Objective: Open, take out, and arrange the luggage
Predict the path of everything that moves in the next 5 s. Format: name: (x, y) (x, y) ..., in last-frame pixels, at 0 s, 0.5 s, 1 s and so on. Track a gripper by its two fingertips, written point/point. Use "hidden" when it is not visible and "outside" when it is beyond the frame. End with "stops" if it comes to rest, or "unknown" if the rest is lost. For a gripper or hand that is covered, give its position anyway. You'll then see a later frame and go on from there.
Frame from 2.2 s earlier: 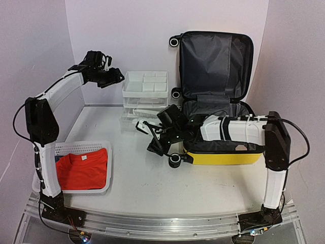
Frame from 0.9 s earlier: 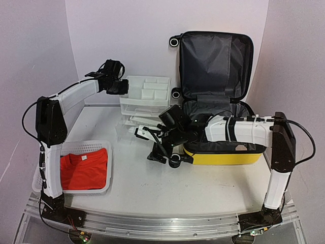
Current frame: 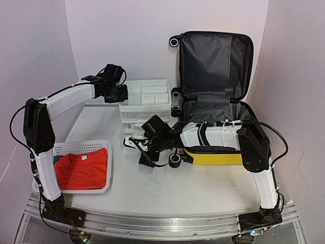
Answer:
clear drawer with white toiletries: (144, 135) (146, 127) stops
clear plastic drawer: hidden (145, 141) (146, 141) (147, 143) (147, 146) stops
pink octagonal compact: hidden hidden hidden hidden (241, 149) (241, 149) (241, 149) (241, 149) (241, 149) (241, 148) (240, 137)
robot's left gripper: (122, 98)/(124, 98) (122, 99)/(124, 99) (123, 100)/(125, 99) (123, 100)/(125, 99) (123, 99)/(125, 99) (123, 99)/(133, 98) (107, 78)/(125, 77) (89, 83)/(109, 83) (83, 88)/(103, 85) (84, 89)/(104, 84) (84, 84)/(102, 77)
robot's right gripper: (141, 162)/(145, 143) (145, 146)/(150, 128) (146, 154)/(148, 136) (148, 160)/(149, 144) (149, 170)/(149, 154) (153, 145)/(162, 128) (216, 134)/(234, 128) (226, 140)/(244, 136) (234, 148)/(253, 148) (234, 153)/(248, 152) (237, 141)/(249, 141)

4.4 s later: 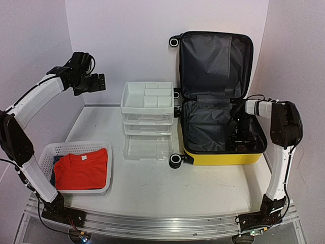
clear plastic drawer: (148, 147) (148, 147) (148, 147) (148, 147) (148, 147) (148, 147) (148, 147) (147, 146) (146, 143) (144, 138) (144, 137)
pink octagonal compact: (241, 149) (240, 138) (240, 131) hidden hidden hidden hidden hidden hidden hidden hidden
robot's left gripper: (85, 89)/(104, 85) (84, 84)/(102, 77) (93, 98)/(110, 91) (92, 99)/(106, 94) (90, 105)/(102, 100) (91, 107)/(103, 102) (105, 99)/(116, 94) (118, 101)/(129, 99) (123, 105)/(127, 105) (122, 103)/(124, 103) (119, 105)/(126, 105)
robot's right gripper: (234, 153)/(249, 152) (236, 146)/(247, 146) (222, 128)/(232, 130) (159, 134)/(169, 130) (152, 147)/(162, 140) (151, 149)/(164, 140) (156, 150)/(170, 137) (157, 178)/(162, 160) (146, 170)/(152, 152) (145, 156)/(153, 139) (146, 160)/(153, 143)

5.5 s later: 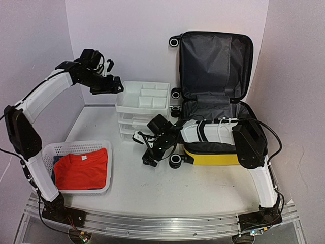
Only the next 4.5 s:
white plastic drawer organizer: (143, 112) (143, 112) (143, 112) (143, 112) (143, 112) (137, 112) (110, 107) (94, 105) stops
clear drawer with white toiletries: (143, 127) (143, 127) (143, 127) (143, 127) (143, 127) (137, 126) (111, 120) (96, 117) stops
clear plastic drawer: (144, 137) (144, 137) (144, 137) (144, 137) (143, 137) (138, 136) (113, 129) (98, 127) stops
pink octagonal compact: hidden (151, 138) (151, 138) (151, 138) (151, 138) (145, 138) (120, 130) (105, 127) stops
robot's left gripper: (108, 91)/(123, 90) (86, 106)/(102, 105) (78, 107)/(92, 107) (94, 97)/(108, 94) (113, 92)/(123, 92) (119, 93)/(120, 93) (88, 91)/(90, 91) (69, 93)/(72, 92) (61, 88)/(76, 83) (50, 62)/(62, 62)
robot's right gripper: (145, 163)/(154, 147) (154, 154)/(166, 140) (207, 128)/(225, 121) (228, 126)/(246, 128) (239, 133)/(255, 136) (245, 142)/(262, 143) (246, 144)/(264, 144) (250, 148)/(268, 147) (256, 144)/(276, 143) (276, 111)/(297, 113)

